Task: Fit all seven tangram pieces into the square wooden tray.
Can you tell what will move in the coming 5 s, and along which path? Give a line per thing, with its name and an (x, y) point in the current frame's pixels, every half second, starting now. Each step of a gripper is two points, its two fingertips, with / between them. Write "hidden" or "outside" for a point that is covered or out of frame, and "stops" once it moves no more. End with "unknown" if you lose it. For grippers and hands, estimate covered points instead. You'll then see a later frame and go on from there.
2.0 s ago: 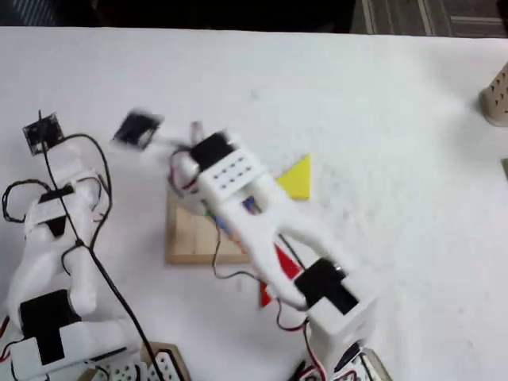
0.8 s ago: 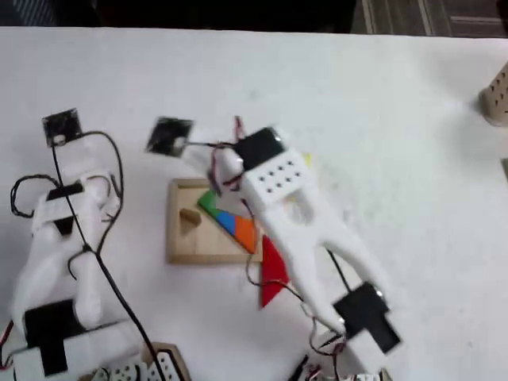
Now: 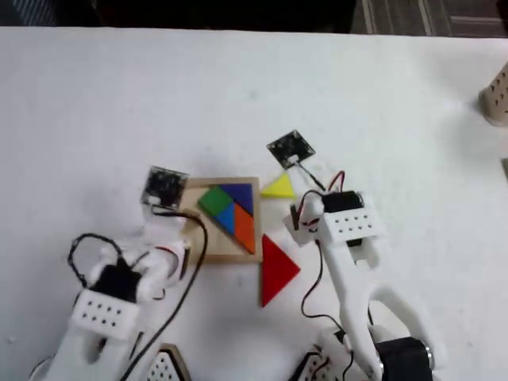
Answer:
left gripper: (160, 240)/(167, 242) (176, 229)/(182, 230) (186, 221)/(192, 222) (188, 218)/(194, 220) (190, 211)/(196, 213) (189, 200)/(195, 201) (186, 195)/(192, 195) (184, 191)/(191, 192) (179, 194)/(185, 194) (173, 193)/(180, 194) (139, 187)/(145, 187)
right gripper: (305, 225)/(322, 214) (305, 225)/(322, 214) (305, 225)/(322, 214) (305, 225)/(322, 214) (305, 225)/(322, 214) (305, 225)/(322, 214) (305, 225)/(322, 214) (305, 225)/(322, 214) (305, 225)/(322, 214) (305, 225)/(322, 214) (305, 211)/(327, 205)

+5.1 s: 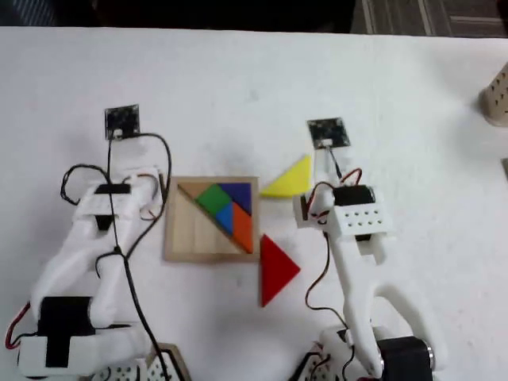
large yellow triangle: (293, 183) (293, 183) (293, 183) (293, 183) (293, 183) (291, 180) (298, 175) (307, 168) (307, 164) (302, 162) (302, 163)
right gripper: (306, 207)/(328, 203) (300, 183)/(325, 192) (282, 170)/(308, 186) (280, 169)/(306, 188) (281, 171)/(306, 189) (277, 171)/(300, 187) (276, 171)/(300, 184) (284, 172)/(304, 180) (290, 158)/(312, 164) (281, 155)/(309, 157) (280, 156)/(310, 158)

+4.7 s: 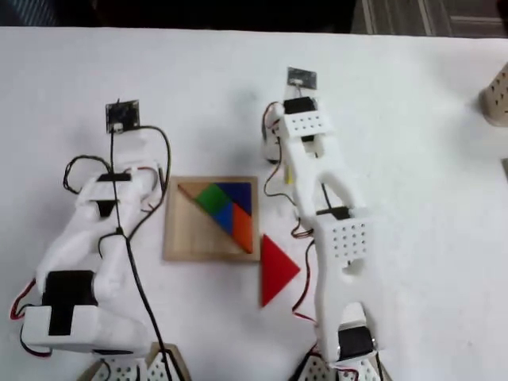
large yellow triangle: (300, 162) (303, 164) (305, 164) (307, 168) (310, 181) (315, 204) (319, 232) (321, 237) (324, 242) (325, 244) (325, 248)
right gripper: (274, 160)/(305, 160) (284, 153)/(313, 157) (286, 154)/(313, 157) (289, 162)/(315, 162) (292, 177)/(317, 175) (298, 192)/(321, 190) (306, 207)/(328, 204) (309, 215)/(331, 216) (311, 224)/(335, 228) (310, 229)/(335, 235) (317, 225)/(342, 232)

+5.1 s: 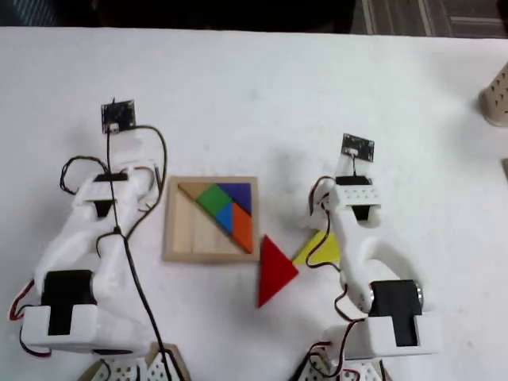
large yellow triangle: (325, 249) (323, 251) (322, 252) (323, 255) (325, 260) (325, 264) (324, 263) (324, 261) (321, 229) (321, 199) (322, 199)
right gripper: (319, 225)/(343, 232) (314, 238)/(338, 243) (307, 247)/(332, 250) (307, 244)/(332, 248) (315, 246)/(341, 249) (316, 265)/(343, 262) (318, 272)/(345, 266) (321, 275)/(348, 269) (320, 246)/(343, 246) (319, 201)/(344, 200) (315, 192)/(339, 201)

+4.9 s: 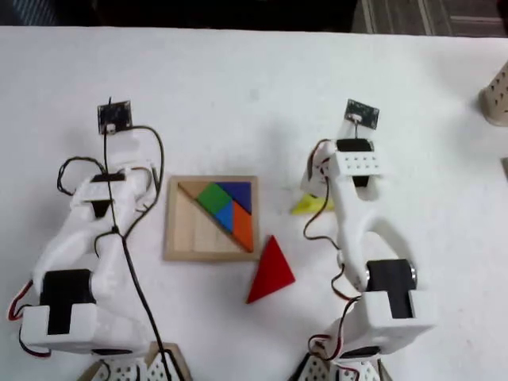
large yellow triangle: (321, 199) (326, 199) (327, 199) (322, 198) (306, 190) (249, 190) (195, 202) (189, 211) (193, 212) stops
left gripper: (124, 180)/(130, 179) (124, 180)/(130, 179) (124, 180)/(130, 179) (124, 180)/(130, 179) (123, 180)/(129, 179) (110, 179)/(116, 178) (96, 177)/(102, 176) (101, 178)/(107, 177) (117, 184)/(123, 183) (133, 189)/(139, 189) (183, 208)/(190, 210)
right gripper: (314, 191)/(340, 200) (315, 194)/(336, 204) (316, 197)/(332, 206) (315, 197)/(327, 204) (301, 188)/(311, 193) (244, 190)/(254, 191) (190, 204)/(201, 201) (198, 208)/(212, 206) (238, 196)/(258, 196) (278, 183)/(305, 186) (278, 180)/(305, 184)

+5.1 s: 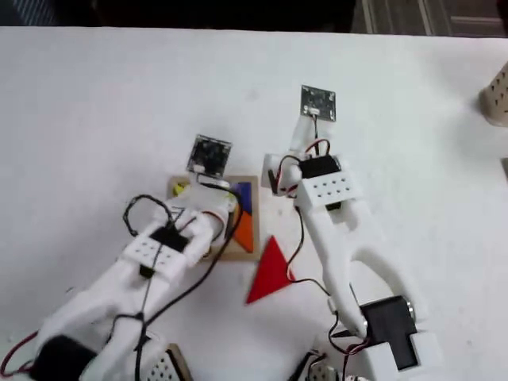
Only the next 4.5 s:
left gripper: (193, 212)/(199, 214) (194, 220)/(200, 222) (192, 223)/(199, 225) (191, 226)/(197, 228) (182, 223)/(188, 225) (171, 216)/(178, 217) (177, 203)/(184, 205) (182, 195)/(189, 196) (184, 207)/(190, 209) (178, 200)/(185, 201)

